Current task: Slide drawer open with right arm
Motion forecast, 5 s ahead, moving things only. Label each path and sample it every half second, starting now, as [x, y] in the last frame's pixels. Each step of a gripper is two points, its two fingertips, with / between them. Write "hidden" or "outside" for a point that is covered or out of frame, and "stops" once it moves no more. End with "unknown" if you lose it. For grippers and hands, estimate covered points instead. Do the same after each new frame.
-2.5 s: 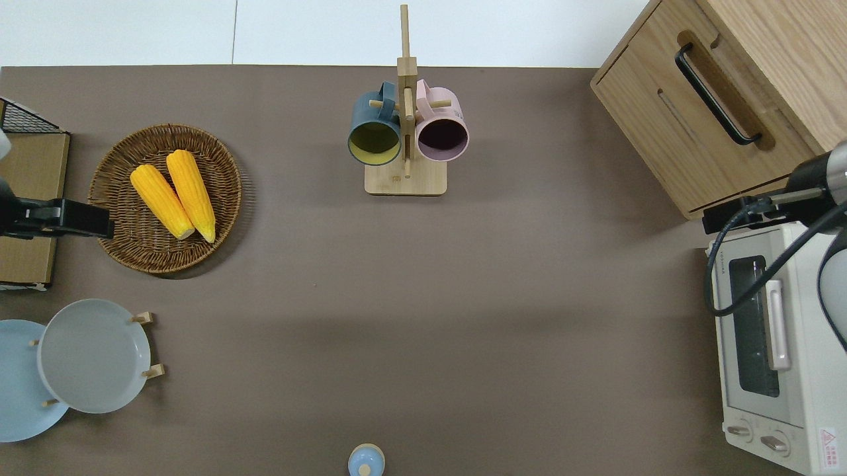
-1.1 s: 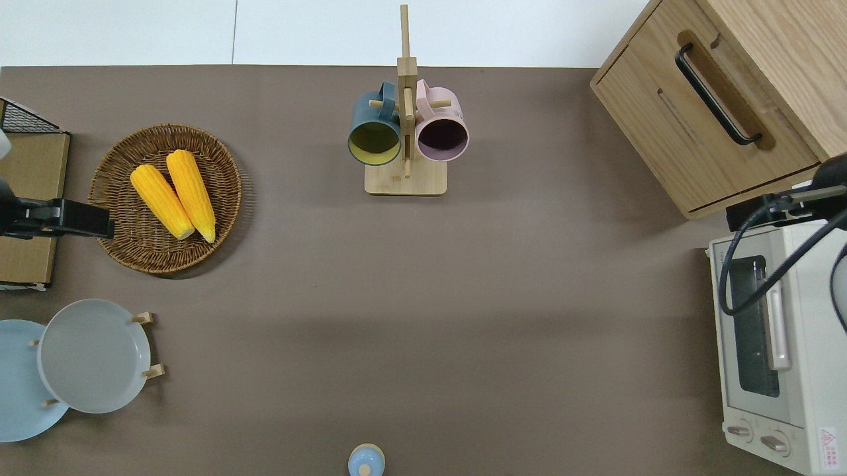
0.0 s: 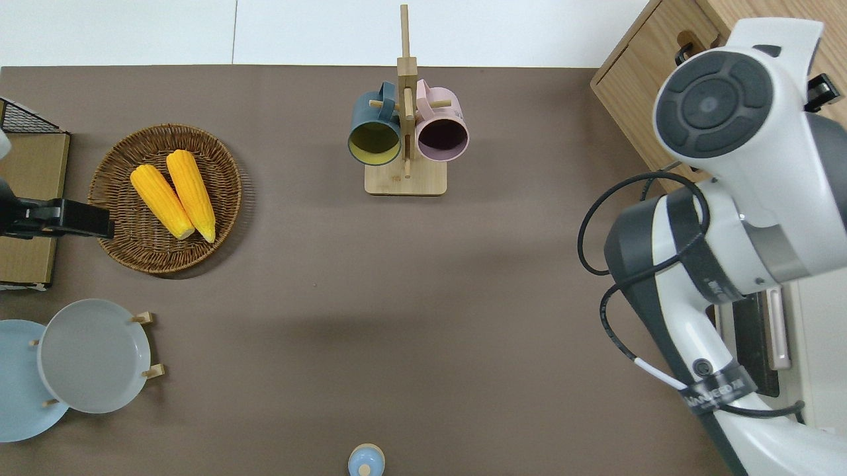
wooden drawer with black handle: [791, 57] [791, 57] [791, 57] [791, 57] [791, 57] [791, 57] [791, 57] [791, 57] [791, 57] [771, 69] [744, 85]
small green carton: hidden hidden hidden hidden hidden hidden hidden hidden hidden [759, 94] [733, 110]
right gripper: [834, 83]/[827, 97] [787, 55]/[776, 68] [734, 59]/[722, 66] [717, 56]/[706, 61] [709, 52]/[700, 58] [721, 56]/[712, 63] [724, 61]/[715, 67] [716, 67]/[707, 73] [707, 75]/[700, 81] [685, 88]/[678, 94] [658, 104]/[651, 110]

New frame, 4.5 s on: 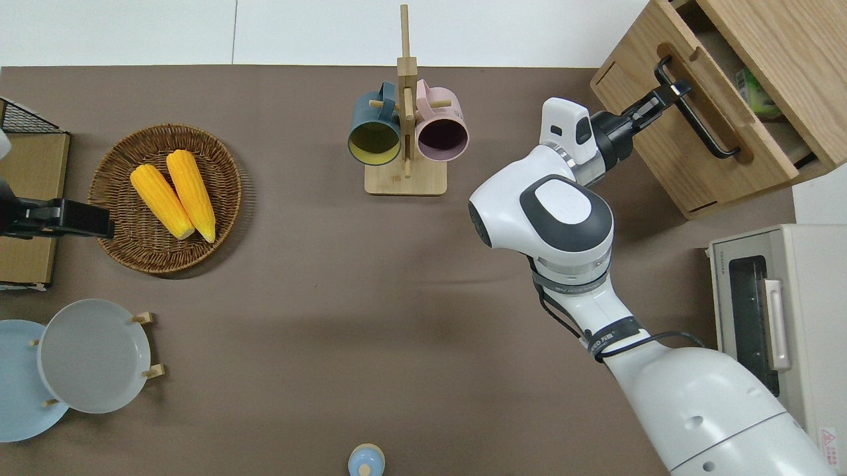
wooden drawer with black handle: [773, 67] [746, 84] [726, 95] [709, 106] [692, 117] [674, 128] [662, 136] [656, 140] stops
small green carton: [761, 93] [735, 109] [717, 122] [699, 134] [683, 145] [666, 156] [654, 164] [648, 169] stops
right gripper: [687, 87]/[680, 93] [660, 103]/[653, 109] [637, 118]/[632, 124] [617, 132]/[612, 137] [598, 144]/[593, 150] [579, 158]/[574, 163] [567, 167]/[561, 172] [560, 173]/[554, 177] [557, 176]/[552, 181] [556, 183]/[551, 188] [565, 197]/[560, 203]

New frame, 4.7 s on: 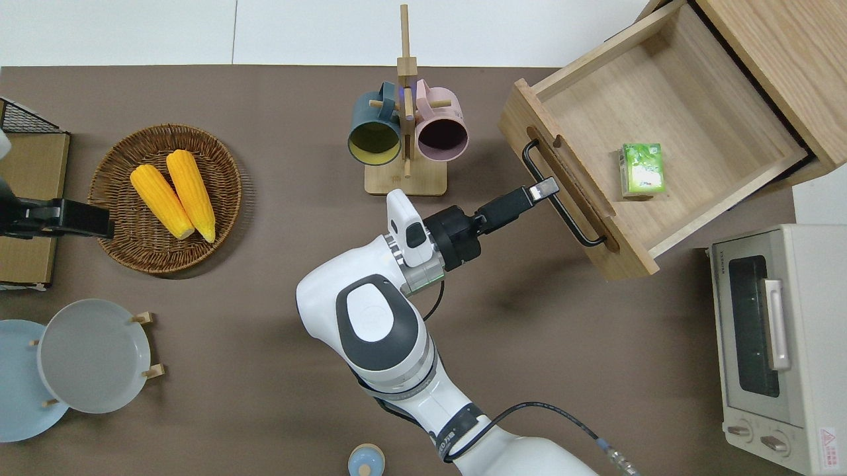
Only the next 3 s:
right gripper: [556, 185]/[551, 190] [569, 203]/[564, 210] [583, 221]/[578, 229] [575, 218]/[576, 231] [599, 213]/[604, 227] [654, 207]/[658, 221] [710, 202]/[713, 215]

